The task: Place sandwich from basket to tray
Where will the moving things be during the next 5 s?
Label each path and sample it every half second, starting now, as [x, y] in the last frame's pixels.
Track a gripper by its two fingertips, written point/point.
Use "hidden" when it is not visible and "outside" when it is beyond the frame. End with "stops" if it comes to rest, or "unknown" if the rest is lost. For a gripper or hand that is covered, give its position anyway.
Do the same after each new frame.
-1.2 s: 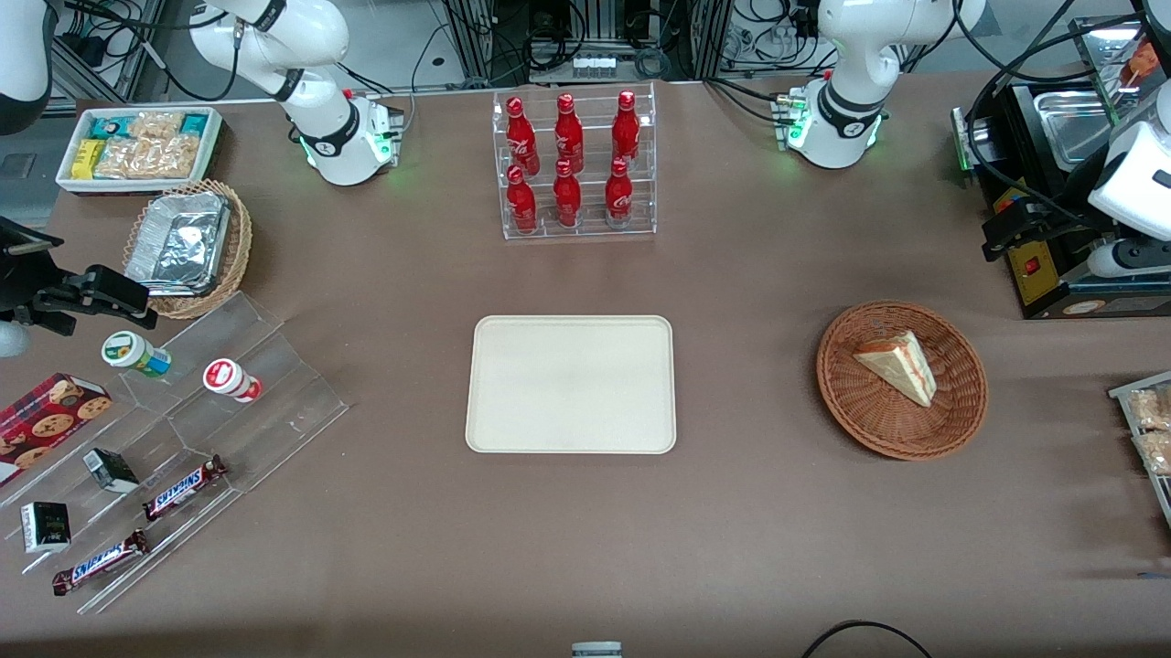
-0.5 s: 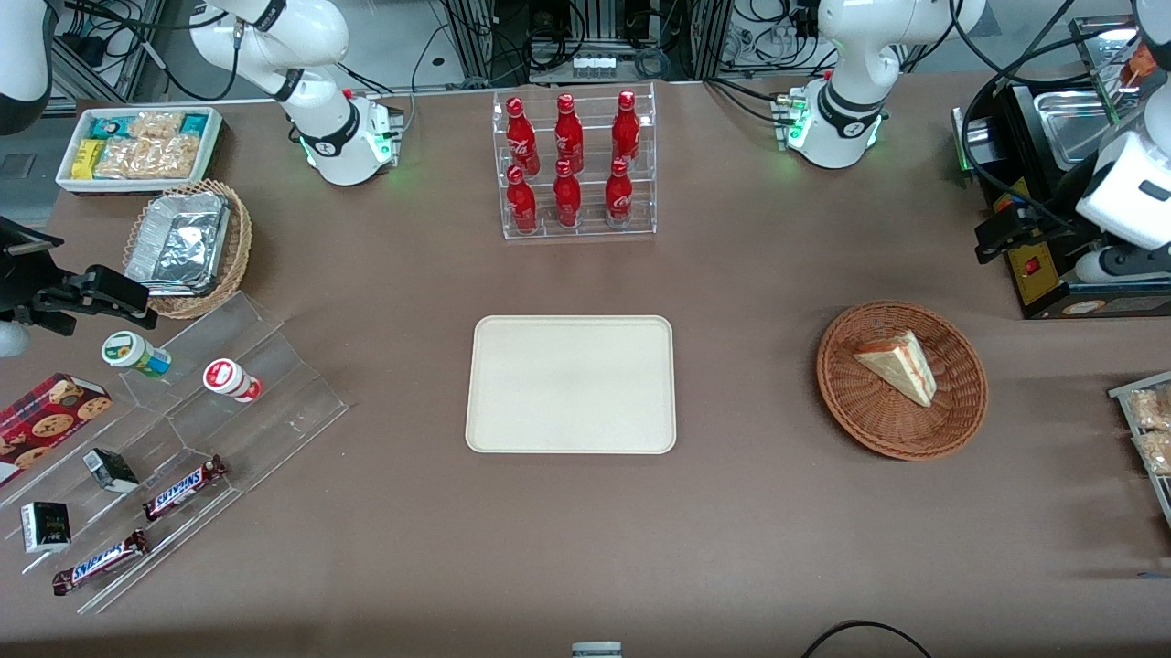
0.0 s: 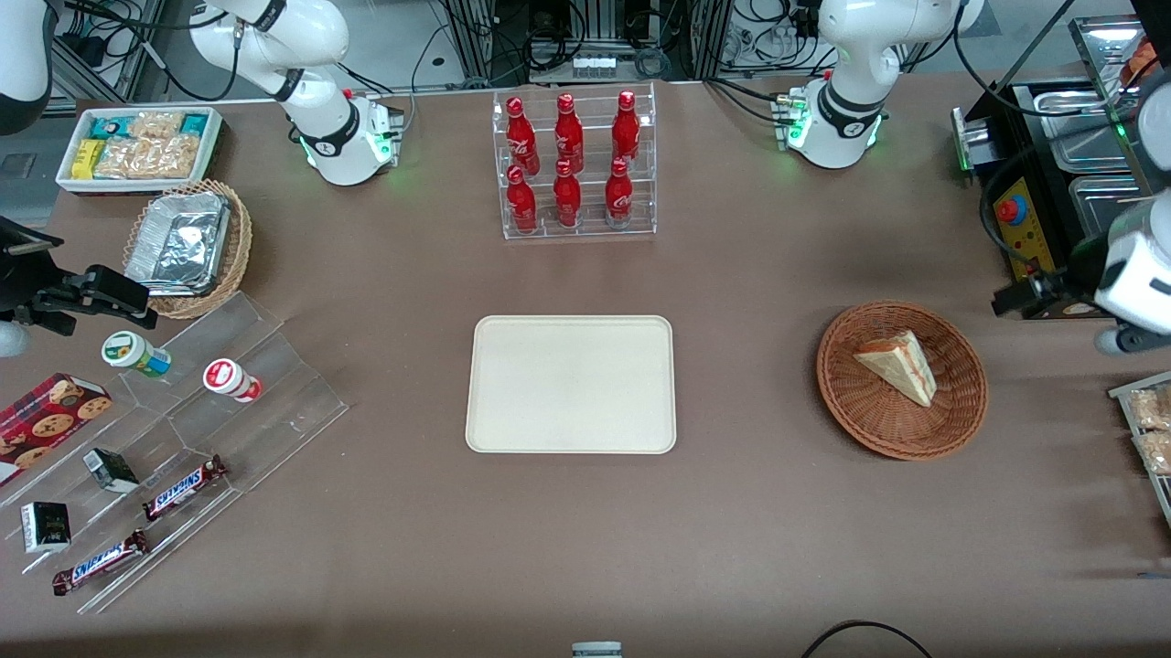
triangular sandwich: [898, 366] [898, 366] [898, 366] [898, 366] [898, 365] [850, 367] [748, 383] [671, 384] [628, 375] stops
gripper: [997, 307]/[1062, 292] [955, 359]/[998, 327] [918, 378]/[948, 342] [886, 380]/[913, 348] [886, 368]/[898, 355] [846, 361]/[857, 353] [746, 376]/[757, 372] [640, 372]/[652, 370] [621, 362]/[635, 363] [620, 364]/[643, 365] [624, 364]/[675, 364]

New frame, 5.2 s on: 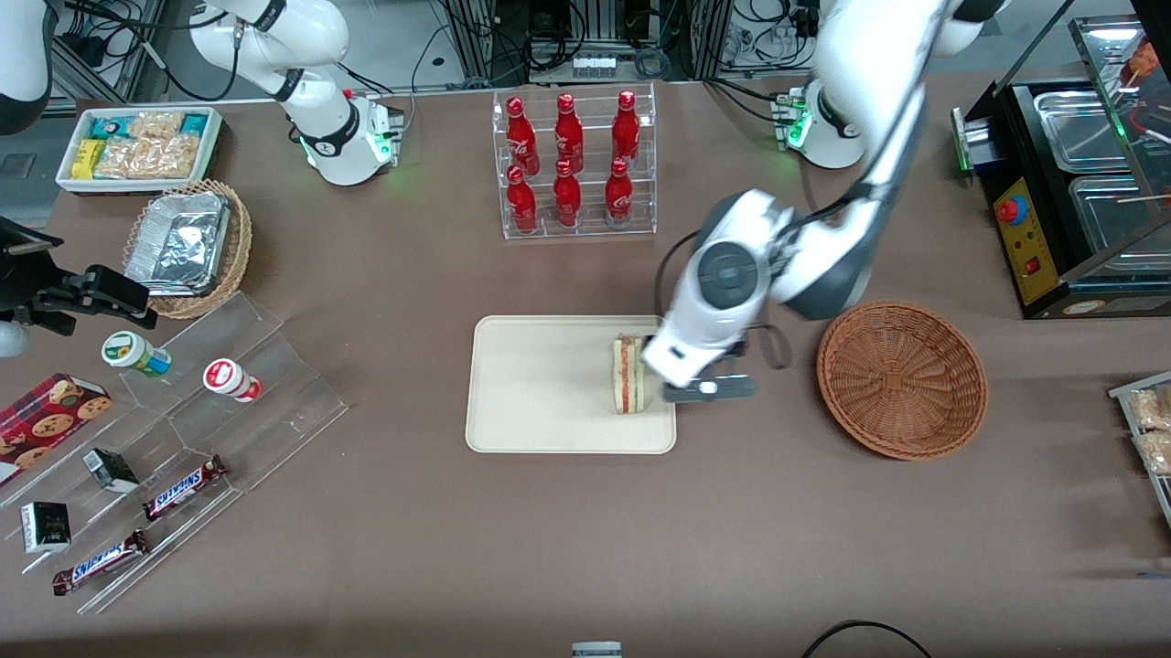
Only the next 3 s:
gripper: [662, 363]/[717, 358] [775, 354]/[835, 343] [878, 313]/[945, 303] [940, 263]/[1012, 251] [962, 259]/[1035, 249] [965, 262]/[1039, 252] [974, 252]/[1049, 242]

